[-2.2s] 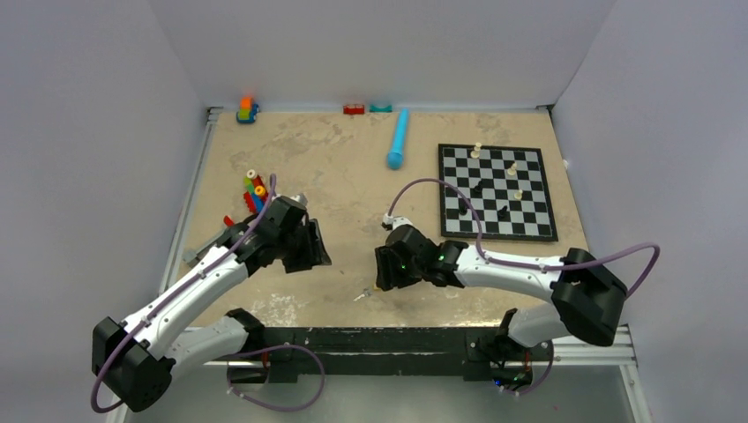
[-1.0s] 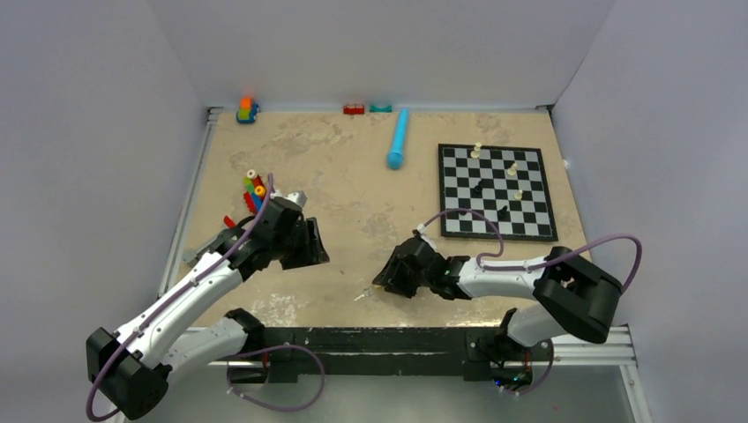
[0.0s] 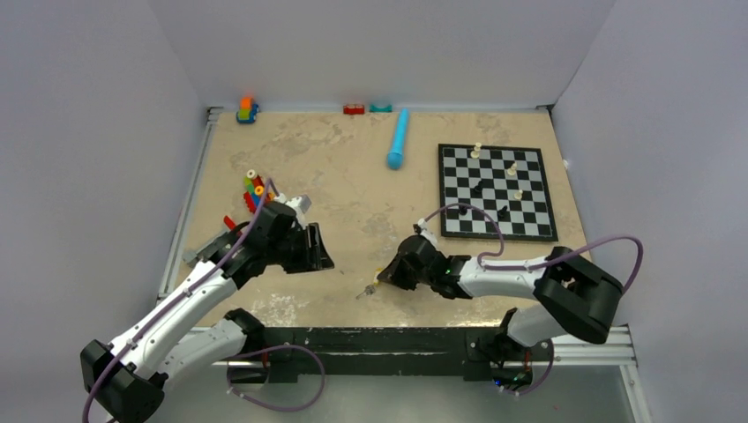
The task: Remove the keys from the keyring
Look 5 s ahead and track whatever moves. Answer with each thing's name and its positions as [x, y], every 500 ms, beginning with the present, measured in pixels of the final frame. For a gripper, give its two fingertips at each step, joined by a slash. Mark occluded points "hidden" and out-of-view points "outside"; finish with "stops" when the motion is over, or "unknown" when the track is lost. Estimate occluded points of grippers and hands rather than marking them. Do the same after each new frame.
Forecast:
silver key with keyring: [367, 290] [376, 269] [395, 242] [402, 230] [402, 230] [405, 228] [409, 226] [413, 228] [413, 230] [411, 233] [408, 235]
yellow key tag: [379, 277] [383, 253] [397, 225] [406, 215] [411, 208] [415, 206] [415, 207] [418, 205] [418, 210] [411, 224] [406, 221]
robot's left gripper: [317, 266]/[333, 264] [341, 260]/[352, 262] [360, 242]/[366, 252] [374, 238]/[380, 255] [384, 221]/[394, 244] [400, 220]/[410, 243] [412, 218]/[419, 231] [416, 222]/[418, 228] [418, 227]/[418, 227] [412, 228]/[412, 228] [412, 226]/[412, 226]
robot's right gripper: [380, 277]/[380, 277] [387, 254]/[387, 254] [401, 227]/[401, 227] [411, 219]/[411, 219] [415, 211]/[415, 211] [418, 208]/[418, 208] [419, 209]/[419, 209] [422, 207]/[422, 207] [423, 206]/[423, 206] [426, 206]/[440, 209] [420, 218]/[425, 216]

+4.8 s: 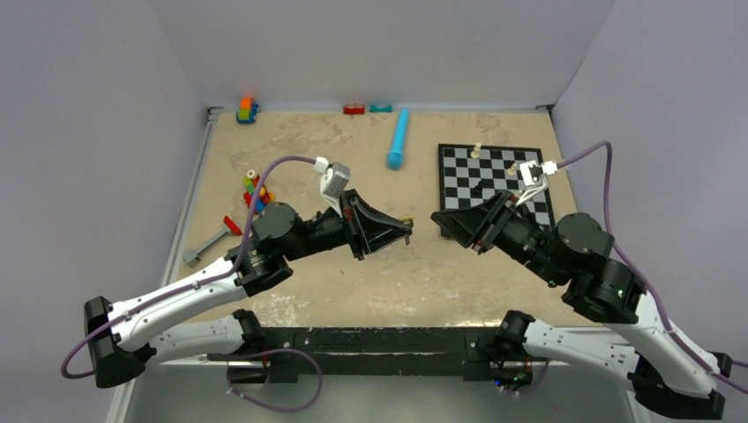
silver key with keyring: [408, 235] [408, 236] [408, 237] [409, 242] [408, 242] [408, 242] [406, 243] [406, 244] [395, 253] [389, 270] [387, 270]
yellow key tag: [406, 222] [406, 219] [406, 219] [406, 216] [408, 218] [401, 218] [394, 217] [390, 217] [385, 229] [388, 252] [389, 254]
robot's left gripper: [411, 228]/[411, 228] [412, 227]/[412, 227] [412, 227]/[412, 227] [413, 234]/[413, 234] [411, 235]/[411, 235] [411, 235]/[411, 235] [411, 235]/[411, 235] [409, 237]/[409, 237] [400, 247]/[400, 247] [391, 267]/[391, 267] [393, 266]/[393, 266]
robot's right gripper: [431, 213]/[436, 212] [403, 222]/[407, 219] [400, 219]/[404, 217] [402, 213]/[406, 210] [404, 214]/[407, 211] [401, 217]/[402, 216] [401, 217]/[402, 216] [400, 217]/[401, 217] [398, 226]/[398, 226] [401, 230]/[401, 230] [406, 230]/[408, 227]

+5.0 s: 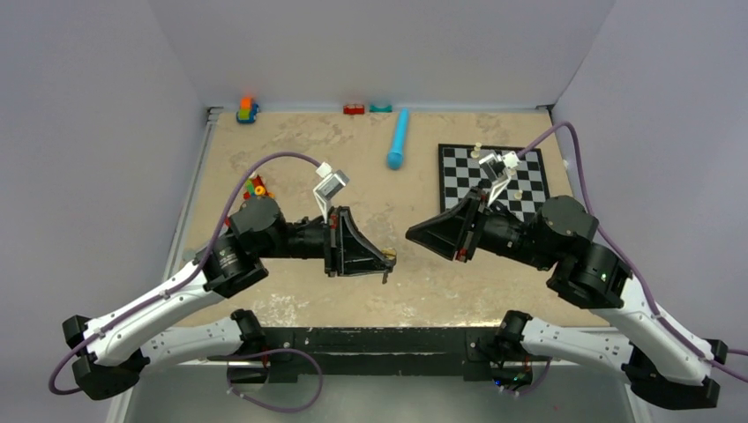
silver key with keyring: [387, 270] [394, 256] stops
yellow key tag: [389, 254] [392, 239] [391, 231] [391, 230] [392, 230] [392, 230] [393, 229] [392, 229] [386, 224] [385, 225] [391, 233]
robot's left gripper: [393, 265]/[393, 265] [400, 248]/[400, 248] stops
robot's right gripper: [407, 231]/[409, 228] [399, 229]/[400, 227] [408, 224]/[409, 222] [399, 217]/[400, 215] [396, 218]/[398, 215] [397, 217]/[398, 215] [393, 217]/[394, 216] [392, 220]/[393, 218] stops

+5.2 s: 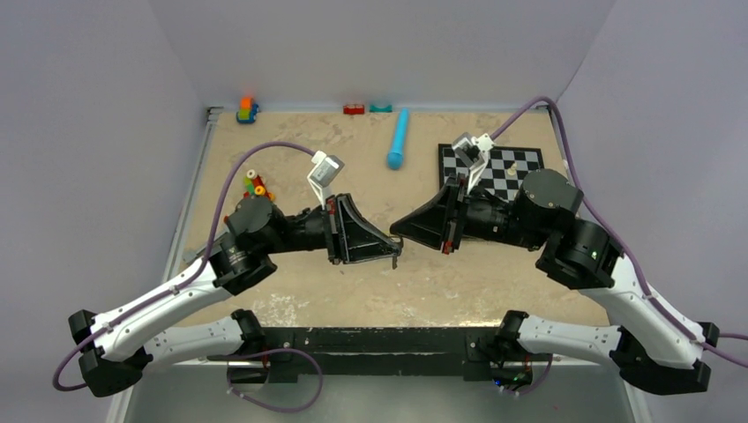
silver key with keyring: [395, 254] [395, 259] [389, 262] [381, 263] [368, 257] [372, 275] [377, 287] stops
yellow key tag: [394, 237] [396, 240] [405, 241] [411, 242] [397, 251] [388, 265] [386, 270] [385, 266] stops
robot's left gripper: [401, 248]/[401, 248] [399, 256]/[399, 256] [399, 261]/[399, 261] [384, 258]/[384, 258] [372, 253]/[372, 253] [374, 276]/[374, 276] [383, 281]/[383, 281] [376, 276]/[377, 276] [357, 259]/[376, 264] [352, 255]/[371, 261] [331, 243]/[358, 250]
robot's right gripper: [392, 224]/[392, 224] [395, 224]/[395, 224] [396, 227]/[396, 227] [412, 216]/[412, 216] [398, 233]/[398, 233] [388, 257]/[388, 257] [388, 264]/[388, 264] [389, 253]/[391, 253] [391, 235]/[405, 233] [413, 233]/[427, 231] [416, 224]/[442, 222]

